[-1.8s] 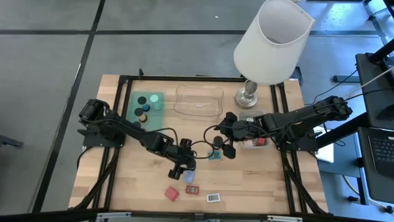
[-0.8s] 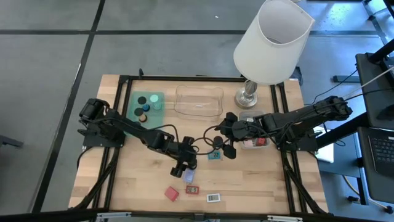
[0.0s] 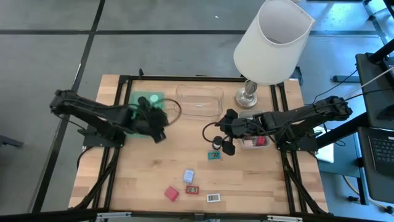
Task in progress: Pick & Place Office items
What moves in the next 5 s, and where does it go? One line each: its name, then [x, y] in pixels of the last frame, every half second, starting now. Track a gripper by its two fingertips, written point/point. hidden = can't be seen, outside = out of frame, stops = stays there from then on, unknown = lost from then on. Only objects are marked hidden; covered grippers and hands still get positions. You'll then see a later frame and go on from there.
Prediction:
white bottle with black cap: [217, 142] [217, 142] [217, 142] [217, 142] [217, 142] [217, 142] [217, 142] [217, 142] [217, 142] [217, 142] [207, 139]
robot's left gripper: [162, 114]/[166, 123] [149, 105]/[155, 111] [150, 106]/[157, 111] [150, 106]/[157, 111] [150, 106]/[158, 111] [157, 100]/[165, 106] [162, 107]/[169, 115] [163, 109]/[170, 118] stops
robot's right gripper: [213, 141]/[215, 126] [213, 140]/[215, 125] [213, 140]/[215, 125] [213, 140]/[215, 125] [213, 140]/[215, 125] [213, 140]/[215, 126] [218, 149]/[220, 135] [216, 146]/[218, 132] [216, 146]/[217, 133] [215, 144]/[217, 133] [212, 142]/[214, 134]

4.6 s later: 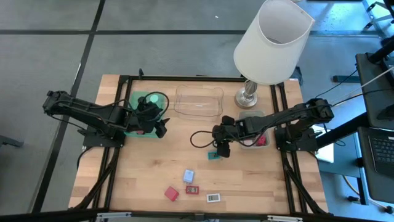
white bottle with black cap: [217, 142] [205, 138] [192, 134] [184, 135] [183, 134] [186, 134] stops
robot's left gripper: [163, 110]/[170, 118] [163, 109]/[169, 118] [163, 109]/[169, 118] [161, 109]/[168, 117] [159, 108]/[164, 116] [159, 108]/[164, 117] [159, 108]/[164, 117] [160, 109]/[166, 118] [177, 125]/[178, 136] [186, 128]/[186, 139] [186, 126]/[187, 137]
robot's right gripper: [215, 143]/[217, 133] [208, 142]/[211, 133] [194, 133]/[196, 125] [183, 135]/[184, 126] [180, 137]/[181, 128] [184, 135]/[186, 126] [184, 137]/[186, 127] [187, 134]/[190, 122] [209, 136]/[210, 124] [227, 136]/[228, 124] [233, 136]/[235, 126]

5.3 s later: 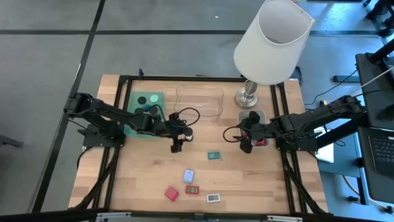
robot's left gripper: [188, 129]/[189, 140] [188, 125]/[189, 136] [191, 125]/[191, 136] [190, 124]/[191, 135] [190, 122]/[191, 132] [192, 121]/[194, 132] [192, 118]/[194, 129] [192, 119]/[195, 130] [190, 121]/[193, 136] [189, 122]/[193, 135] [187, 123]/[192, 135]
robot's right gripper: [233, 137]/[236, 127] [233, 136]/[236, 126] [233, 136]/[236, 126] [232, 136]/[236, 127] [233, 132]/[238, 122] [236, 132]/[239, 122] [240, 131]/[244, 122] stops

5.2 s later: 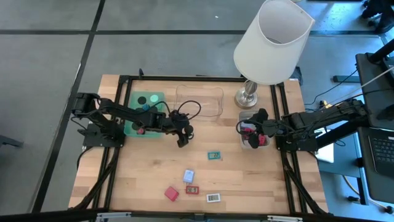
white bottle with black cap: [189, 133] [179, 124] [167, 119] [152, 125] hidden hidden hidden hidden hidden hidden hidden
robot's left gripper: [188, 124]/[192, 134] [190, 122]/[193, 129] [162, 113]/[168, 118] [147, 118]/[154, 122] [144, 119]/[151, 123] [147, 121]/[154, 125] [149, 124]/[156, 128] [149, 125]/[156, 129] [149, 124]/[157, 129] [147, 120]/[157, 127] [159, 115]/[168, 124]

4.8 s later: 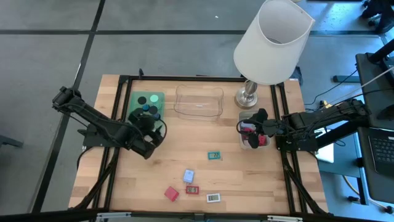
teal digital timer: [214, 155] [214, 155] [214, 155] [214, 155] [214, 155] [214, 155] [213, 155] [211, 128] [205, 105] [201, 103] [201, 104]
robot's left gripper: [153, 116]/[162, 125] [165, 114]/[173, 125] [188, 127]/[192, 140] [205, 141]/[206, 153] [213, 148]/[213, 161] [212, 150]/[213, 162] [212, 153]/[212, 159] [210, 131]/[212, 137] [201, 100]/[204, 105] [199, 103]/[203, 107] [198, 103]/[202, 107]
robot's right gripper: [240, 131]/[243, 122] [240, 131]/[243, 122] [240, 131]/[243, 122] [237, 130]/[242, 122] [239, 120]/[245, 113] [239, 118]/[246, 111] stops

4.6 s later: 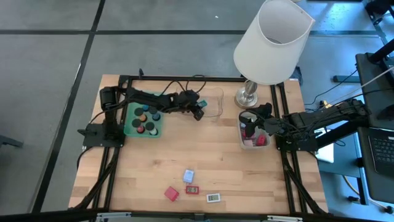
red digital timer: [192, 190] [192, 190] [192, 190] [192, 190] [192, 190] [192, 190] [192, 190] hidden hidden hidden [202, 163]
robot's left gripper: [198, 104]/[202, 107] [198, 103]/[202, 107] [198, 102]/[203, 107] [205, 117]/[206, 125] [195, 163]/[191, 172] [198, 175]/[194, 189] [202, 183]/[199, 197] [198, 183]/[196, 197] [196, 183]/[193, 196] [194, 183]/[192, 192] [198, 176]/[197, 183]
robot's right gripper: [239, 116]/[246, 109] [239, 116]/[246, 109] [239, 116]/[246, 109] [239, 116]/[246, 110] [239, 118]/[245, 111] [239, 118]/[245, 111] [239, 118]/[245, 112] [238, 120]/[244, 113] [237, 129]/[241, 121] stops

